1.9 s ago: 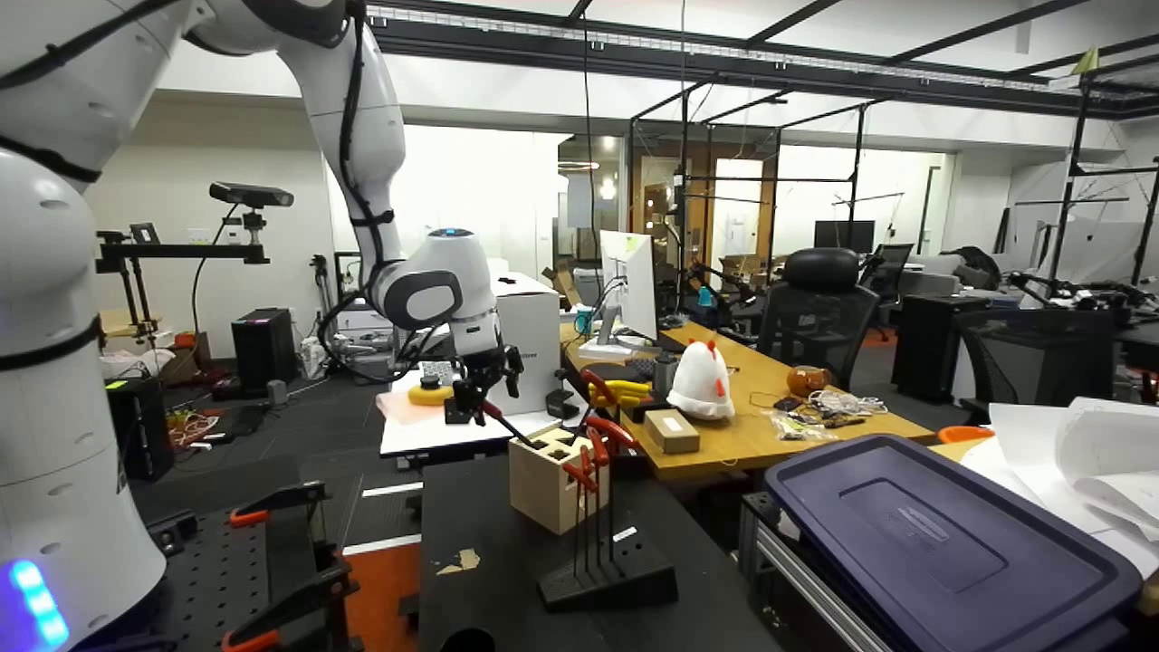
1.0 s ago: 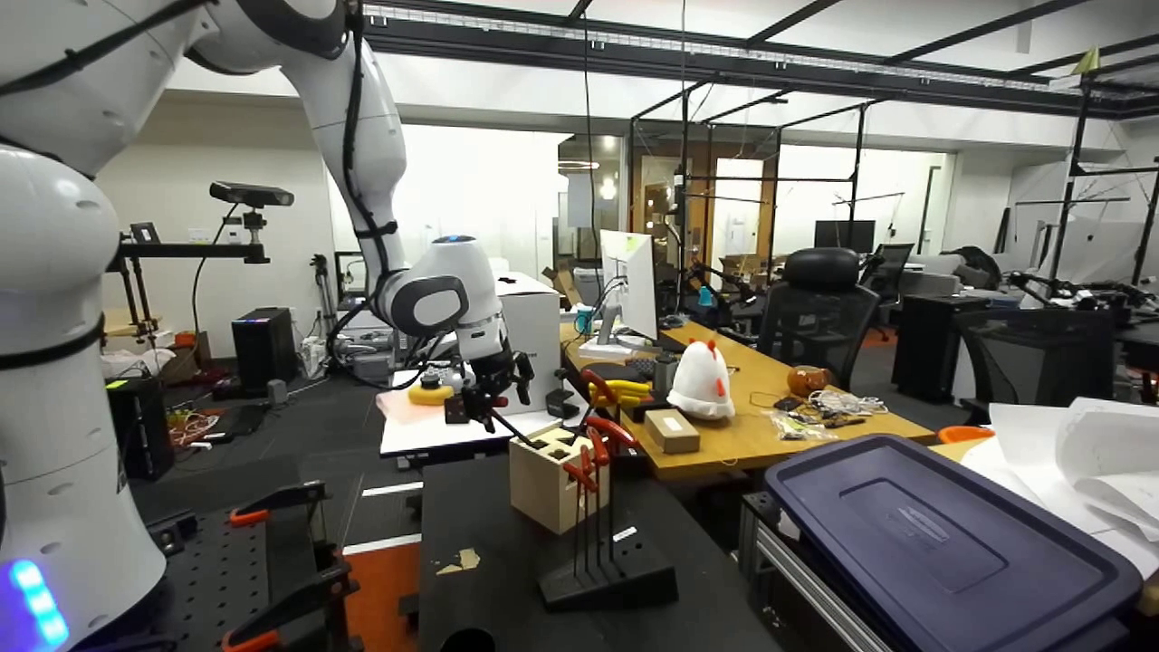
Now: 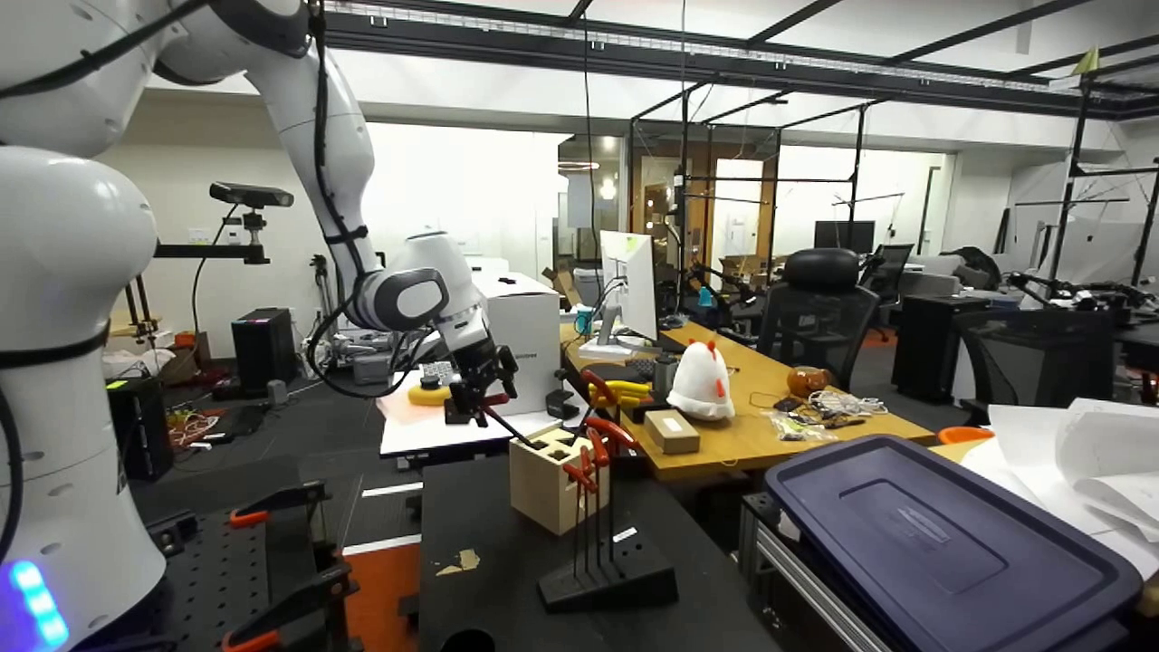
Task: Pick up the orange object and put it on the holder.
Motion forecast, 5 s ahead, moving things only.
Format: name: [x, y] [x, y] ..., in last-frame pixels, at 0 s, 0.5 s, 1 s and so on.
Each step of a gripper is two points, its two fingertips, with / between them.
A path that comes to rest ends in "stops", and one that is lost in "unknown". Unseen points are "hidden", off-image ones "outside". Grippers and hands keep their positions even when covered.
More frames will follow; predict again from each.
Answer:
gripper: [487, 424]/[513, 396] [488, 426]/[511, 399] [491, 429]/[514, 401] [492, 424]/[513, 393] [487, 425]/[508, 394] [487, 424]/[508, 393] [496, 420]/[516, 389] [474, 403]/[495, 373] [445, 403]/[469, 373] [468, 405]/[492, 374] [479, 401]/[498, 368]

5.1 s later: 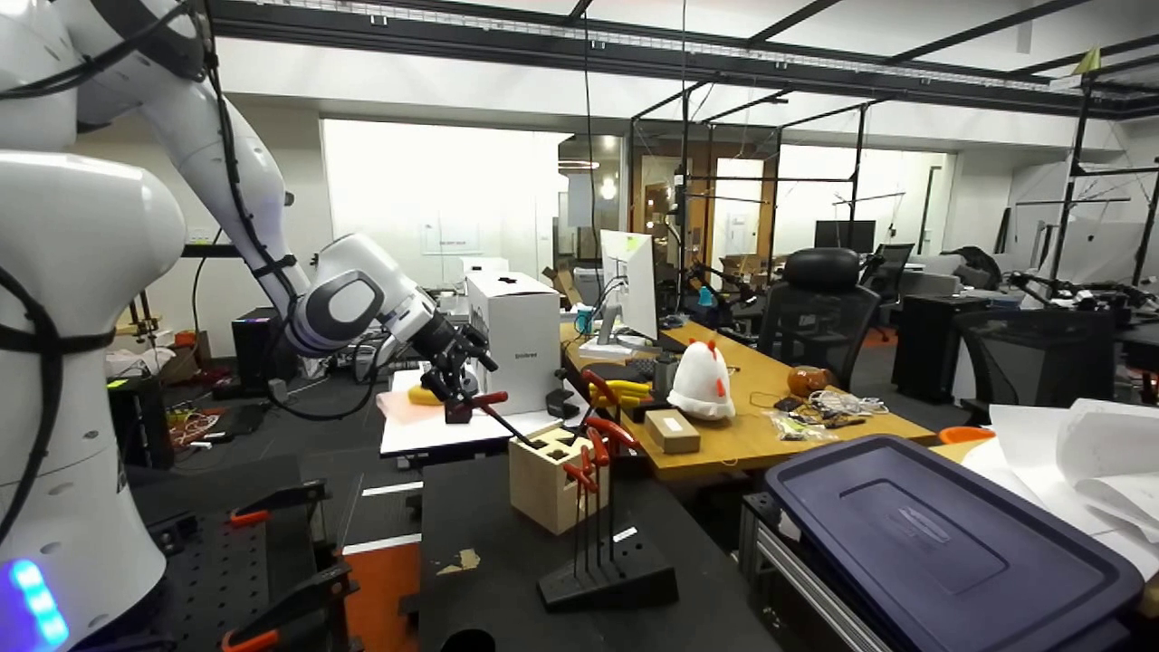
gripper: [476, 401]/[494, 368] [472, 404]/[490, 371] [475, 401]/[494, 366] [474, 397]/[493, 362] [471, 402]/[493, 367] [469, 421]/[493, 388] [474, 424]/[498, 390] [469, 427]/[493, 394] [470, 430]/[492, 397] stops

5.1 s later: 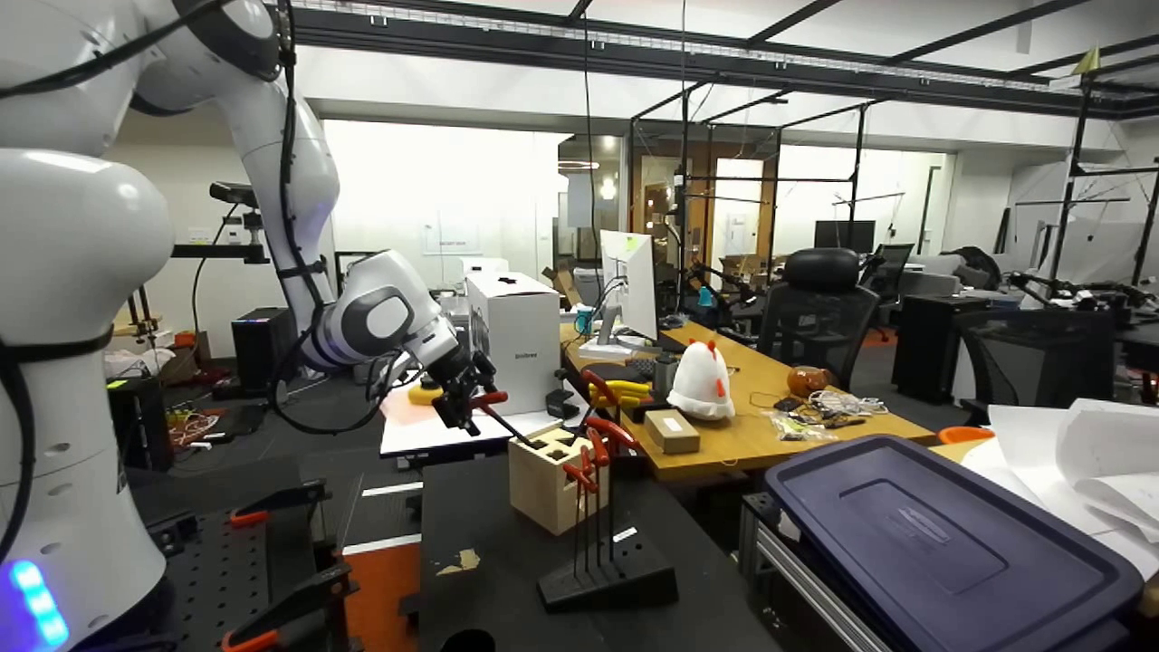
large orange T-handle hex key: [503, 418] [503, 418] [503, 417] [503, 415] [502, 412] [502, 402] [506, 384] [513, 368] [513, 360] [513, 351] [520, 342]
gripper: [479, 431]/[497, 398] [487, 422]/[499, 400] [493, 414]/[497, 407] [494, 414]/[498, 408] [494, 412]/[497, 405] [488, 399]/[491, 393] [496, 372]/[499, 368] [500, 348]/[503, 345] [497, 330]/[500, 328] [497, 323]/[500, 322] [514, 309]/[518, 308]

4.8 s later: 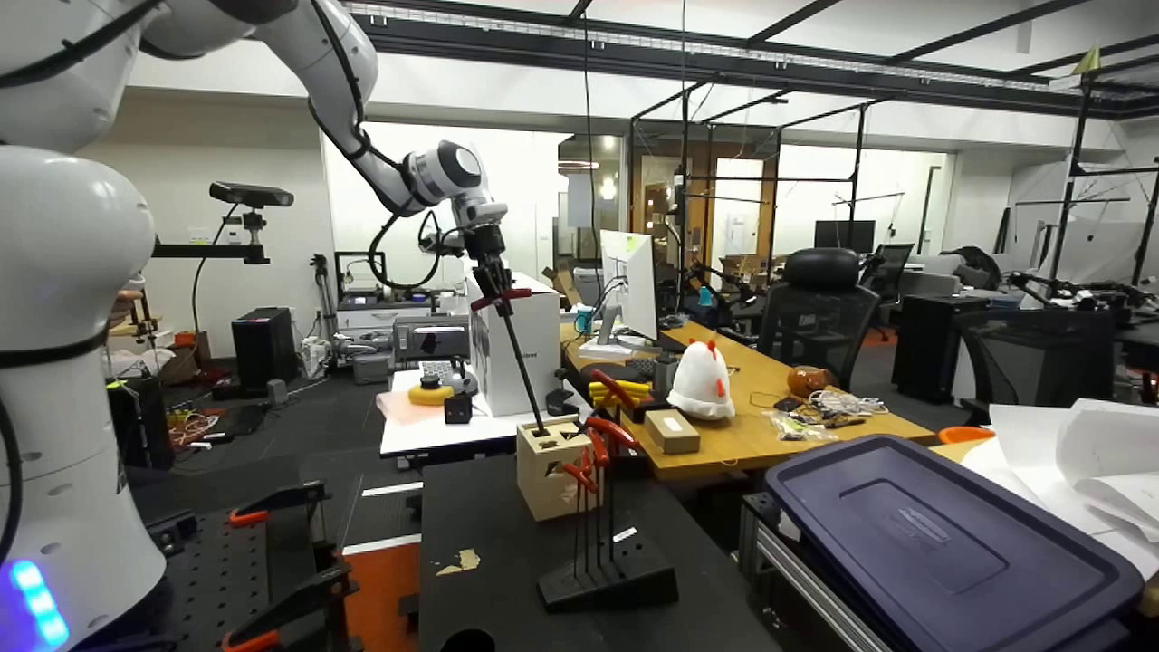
large orange T-handle hex key: [513, 346] [532, 336] [540, 326] [538, 325] [530, 329] [530, 335] [554, 344] [586, 341] [598, 357] [603, 368] [605, 384]
gripper: [506, 316]/[509, 315] [525, 301]/[529, 300] [529, 289]/[534, 289] [525, 288]/[532, 287] [503, 296]/[509, 295] [504, 299]/[511, 298] [538, 309]/[545, 307] [570, 304]/[577, 302] [583, 317]/[591, 315] [589, 326]/[599, 325] [592, 341]/[601, 339]

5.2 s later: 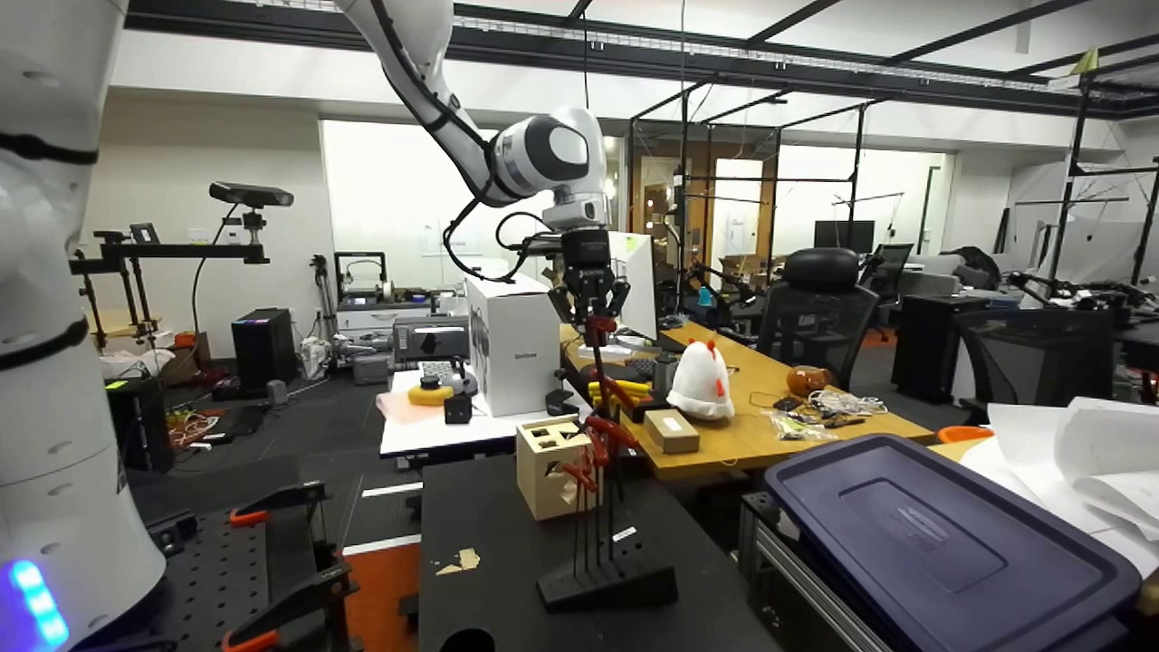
large orange T-handle hex key: [605, 391] [610, 406] [616, 417] [618, 426] [618, 433] [622, 437] [625, 437] [625, 439] [625, 442] [619, 442] [613, 442]
gripper: [592, 347]/[602, 346] [597, 361]/[607, 360] [603, 374]/[613, 372] [603, 381]/[613, 380] [605, 387]/[614, 385] [607, 392]/[617, 390] [611, 389]/[621, 388] [611, 396]/[620, 394] [611, 396]/[620, 394] [606, 396]/[615, 395] [599, 394]/[608, 392]

